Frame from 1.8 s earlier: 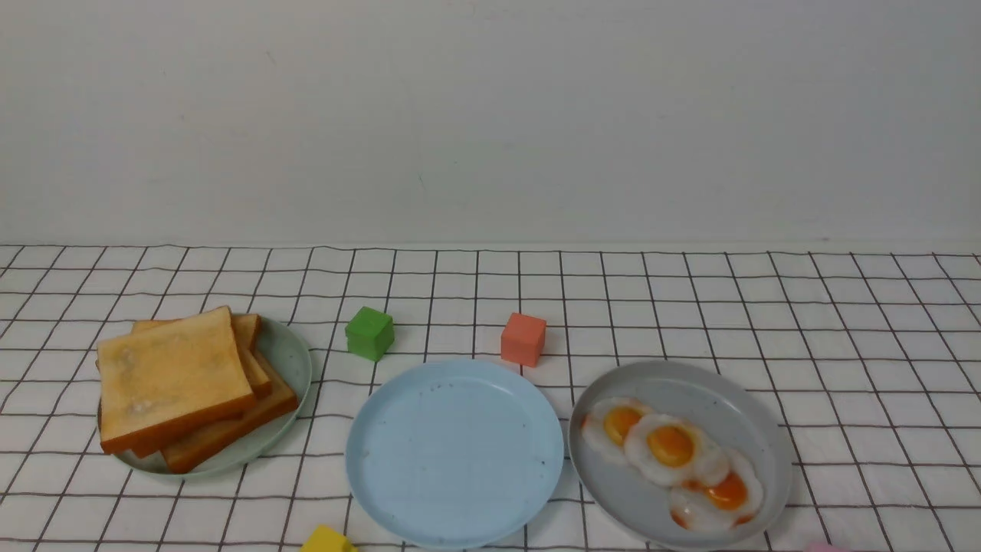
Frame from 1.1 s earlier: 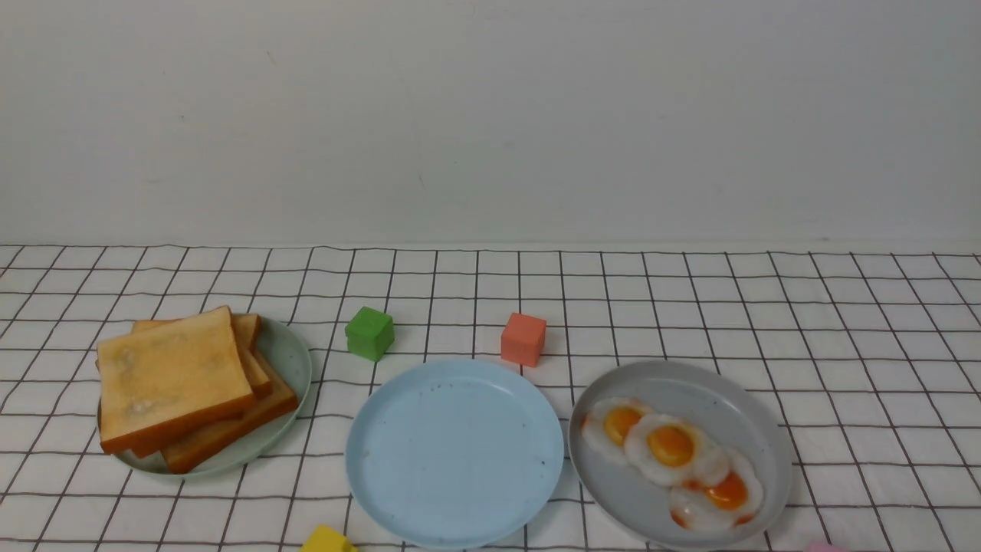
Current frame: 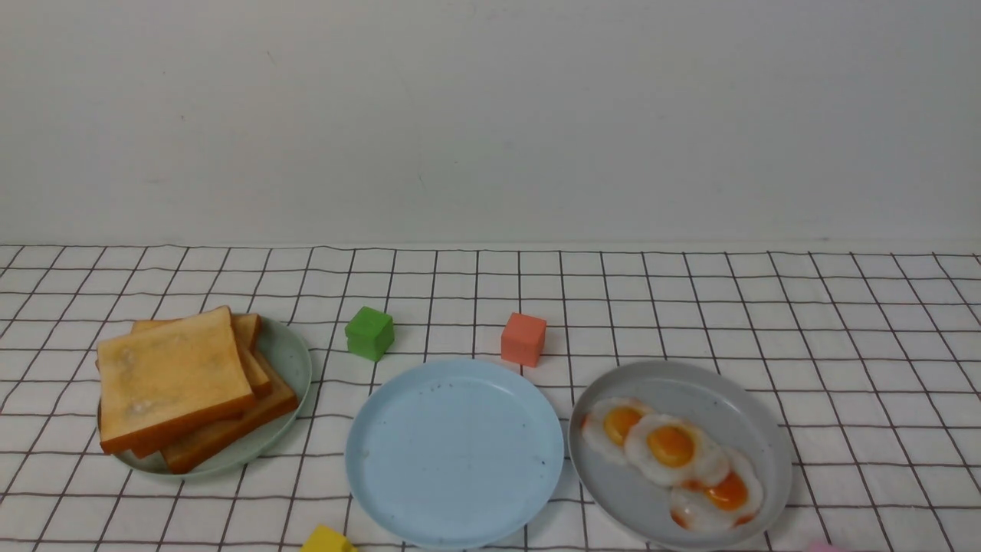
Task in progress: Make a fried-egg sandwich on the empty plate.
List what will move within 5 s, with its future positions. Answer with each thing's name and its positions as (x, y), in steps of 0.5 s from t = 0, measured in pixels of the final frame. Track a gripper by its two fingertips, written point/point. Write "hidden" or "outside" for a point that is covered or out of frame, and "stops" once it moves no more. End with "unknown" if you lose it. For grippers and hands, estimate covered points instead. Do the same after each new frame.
toast slice: (172, 377) (172, 377) (172, 377) (172, 377) (172, 378) (173, 378) (167, 346) (157, 292) (337, 359) (435, 434) (434, 434)
robot's left gripper: outside outside outside (16, 414)/(56, 395) (56, 390)/(90, 374) (79, 399)/(117, 373) (117, 408)/(133, 396) (75, 309)/(89, 302) (355, 381)/(367, 380) (384, 438)/(399, 435) (324, 381)/(373, 382)
robot's right gripper: outside outside outside (791, 367)/(825, 364) (750, 407)/(783, 399) (757, 423)/(790, 414) (761, 431)/(794, 421) (766, 441)/(800, 431) (772, 451)/(806, 442) (765, 437)/(799, 430) (796, 352)/(852, 349)

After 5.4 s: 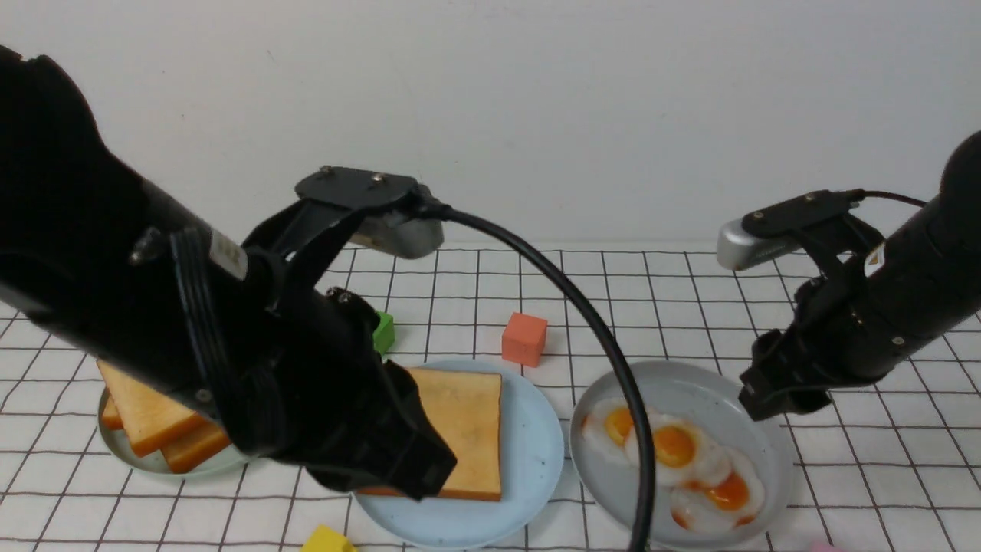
fried egg: (676, 449) (677, 449) (676, 445) (643, 433) (550, 425) (457, 417) (438, 416) stops
toast slice: (182, 380) hidden hidden hidden hidden (182, 380) (182, 380) (182, 380) (182, 380) (183, 376) (257, 374)
robot's left gripper: (431, 457)/(442, 464) (411, 494)/(411, 494) (406, 492)/(406, 492) (401, 492)/(401, 492) (255, 541)/(255, 541) outside (172, 424)/(174, 425) (89, 364)/(91, 363) (67, 408)/(97, 379) (133, 403)/(148, 388) (112, 331)/(127, 319)
robot's right gripper: (753, 411)/(791, 390) (688, 414)/(717, 394) (684, 425)/(686, 424) (690, 392)/(690, 392) (571, 381)/(571, 380) (458, 381)/(462, 380) (484, 315)/(534, 292) (619, 267)/(669, 213) (593, 375)/(628, 302) (587, 347)/(626, 278) (591, 368)/(629, 301)

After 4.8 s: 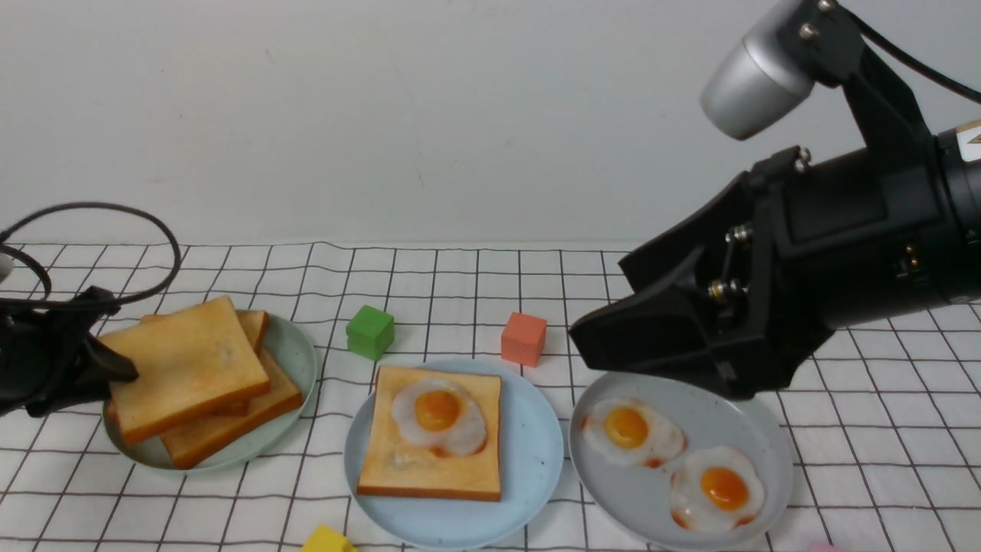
toast slice: (184, 370) (366, 382) (416, 410) (426, 416) stops
robot's left gripper: (118, 385)/(132, 372) (295, 357)/(310, 354) (369, 397)/(384, 395) (354, 394)/(394, 386) (272, 300)/(318, 299) (238, 398)/(238, 398) outside outside outside outside outside
robot's right gripper: (586, 345)/(627, 279) (612, 414)/(650, 350) (620, 420)/(659, 356) (623, 419)/(660, 358) (774, 320)/(774, 320) (943, 455)/(944, 454) outside stops

